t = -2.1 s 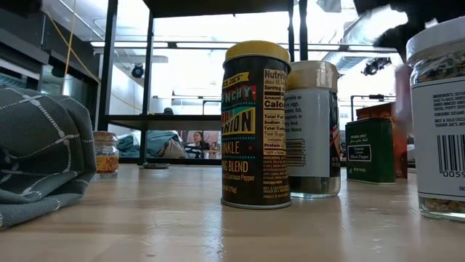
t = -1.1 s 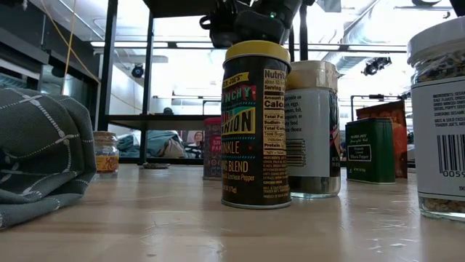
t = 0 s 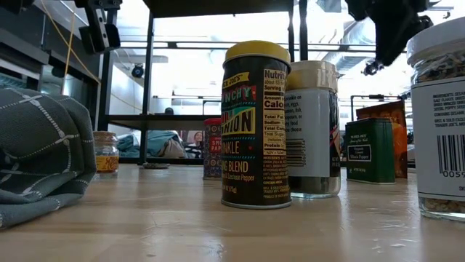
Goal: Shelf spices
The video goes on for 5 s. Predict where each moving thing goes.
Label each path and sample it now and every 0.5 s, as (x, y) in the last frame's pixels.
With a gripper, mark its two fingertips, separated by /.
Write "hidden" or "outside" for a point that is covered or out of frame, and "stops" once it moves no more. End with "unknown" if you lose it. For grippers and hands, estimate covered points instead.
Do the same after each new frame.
orange taco seasoning pouch: (382, 140) (382, 140) (379, 137) (377, 137) (377, 138) (377, 138) (377, 135) (376, 116) (334, 64) (226, 34) (163, 82)
robot's right gripper: (379, 62)/(385, 66) (363, 99)/(382, 104) (383, 121)/(385, 121) (349, 38)/(350, 38) (360, 80)/(376, 90) (358, 116)/(379, 123) (363, 138)/(386, 143) (385, 154)/(389, 155) (330, 62)/(331, 62) (231, 68)/(232, 69) (162, 116)/(163, 117)

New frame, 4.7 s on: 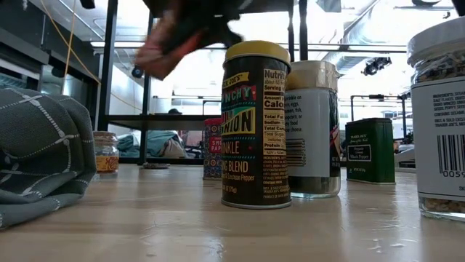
orange taco seasoning pouch: (173, 33) (156, 115) (148, 123) (142, 130) stops
green black pepper tin: (370, 151) (370, 151) (370, 151) (370, 151) (370, 151) (384, 150) (406, 150) stops
glass spice jar with beige lid: (310, 130) (310, 130) (310, 130) (310, 130) (310, 130) (310, 130) (310, 130) (310, 130) (352, 129) (420, 128) (432, 129)
black seasoning can with yellow lid: (256, 124) (256, 124) (256, 124) (256, 124) (256, 124) (256, 124) (256, 124) (256, 124) (256, 124) (256, 124) (269, 124)
robot's right gripper: (168, 58)/(170, 60) (159, 135)/(162, 136) (159, 129)/(179, 136) (270, 97)/(277, 98) (348, 114)/(348, 115) (337, 140)/(337, 140) (300, 75)/(300, 75) (209, 65)/(209, 65) (265, 111)/(265, 111) (307, 89)/(307, 89) (217, 62)/(217, 62)

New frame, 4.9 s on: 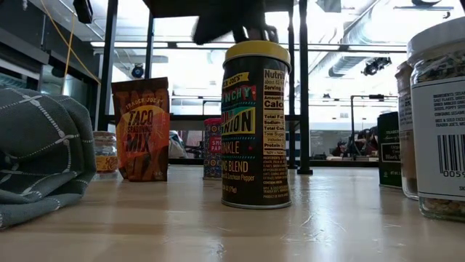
black seasoning can with yellow lid: (256, 124) (318, 122) stops
black metal shelf rack: (206, 76) (206, 76) (206, 76) (206, 76) (206, 76) (214, 77) (233, 78) (233, 78) (224, 72) (217, 68) (213, 65)
robot's left gripper: outside outside (123, 30)/(123, 30) (101, 33)/(101, 33) (109, 39)/(109, 39) (128, 39)/(128, 39) (148, 32)/(148, 32) (144, 35)/(144, 35) (146, 20)/(146, 20) (129, 19)/(129, 19) (130, 12)/(130, 12)
robot's right gripper: (199, 44)/(199, 44) (342, 82)/(342, 82) (376, 56)/(376, 56) (403, 11)/(403, 11) (366, 2)/(366, 2) (365, 29)/(365, 29) (343, 41)/(343, 41) (319, 35)/(319, 35) (316, 34)/(316, 34) (320, 18)/(320, 18) (326, 17)/(326, 17)

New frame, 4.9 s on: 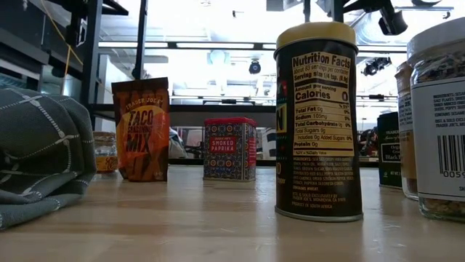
robot's left gripper: (130, 13)/(130, 13) (118, 11)/(118, 11) (26, 15)/(26, 15) outside outside outside outside outside outside outside (92, 9)/outside
robot's right gripper: (326, 17)/(326, 17) (339, 22)/(339, 22) (365, 35)/(365, 35) outside outside outside outside outside outside (420, 31)/(410, 40) (407, 69)/(422, 76)

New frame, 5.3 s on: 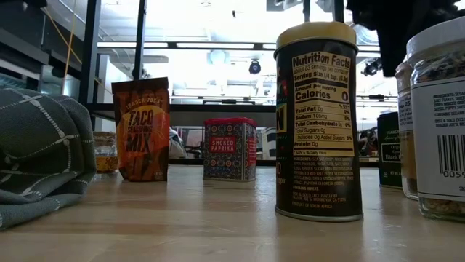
green black pepper tin: (406, 150) (406, 150) (388, 117) (359, 62) (341, 29) hidden hidden hidden hidden (266, 16) (265, 37)
robot's left gripper: (43, 5)/outside (41, 8)/outside (47, 12)/outside outside outside outside outside outside outside (263, 6)/outside (268, 73)/(276, 66)
robot's right gripper: (388, 78)/(413, 87) (384, 119)/(414, 121) (386, 137)/(413, 136) (386, 123)/(398, 123) outside/(289, 6) outside outside outside outside outside outside

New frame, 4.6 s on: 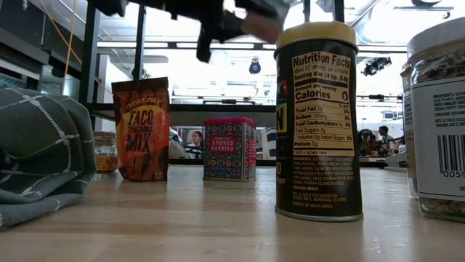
green black pepper tin: (266, 16) (264, 42) (263, 68) (262, 79) (262, 79) (267, 80) (274, 81) hidden hidden hidden hidden
robot's left gripper: (268, 25)/(274, 13) (267, 83)/(276, 77) (259, 97)/(279, 86) (258, 61)/(277, 49) (230, 54)/(235, 48) (250, 85)/(250, 85) (261, 51)/(261, 51) (249, 84)/(249, 84) (276, 83)/(276, 83) (273, 76)/(273, 76) (263, 84)/(263, 84)
robot's right gripper: outside outside outside outside outside outside outside outside outside outside (342, 53)/(342, 54)

